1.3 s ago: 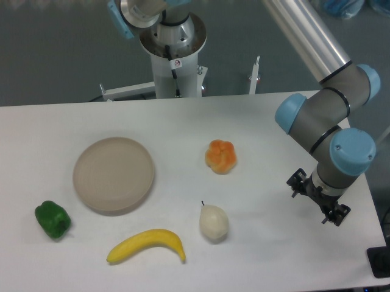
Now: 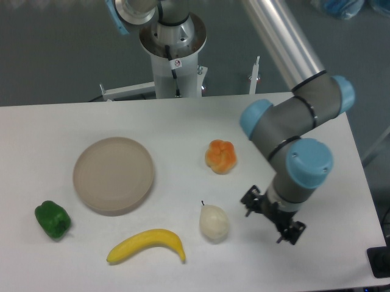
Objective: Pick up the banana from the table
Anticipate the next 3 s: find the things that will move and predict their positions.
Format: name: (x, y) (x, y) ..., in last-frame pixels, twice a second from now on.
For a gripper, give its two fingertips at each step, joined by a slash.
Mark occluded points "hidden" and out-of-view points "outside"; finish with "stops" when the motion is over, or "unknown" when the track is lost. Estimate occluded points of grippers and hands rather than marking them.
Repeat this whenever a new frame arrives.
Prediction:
yellow banana: (147, 243) (147, 243) (147, 243) (151, 248) (155, 252) (194, 252) (254, 232)
gripper: (279, 240)/(249, 217) (219, 255)/(195, 227) (171, 254)/(155, 226) (164, 249)/(154, 231) (161, 241)/(161, 241) (195, 250)/(195, 250) (251, 221)/(251, 221)

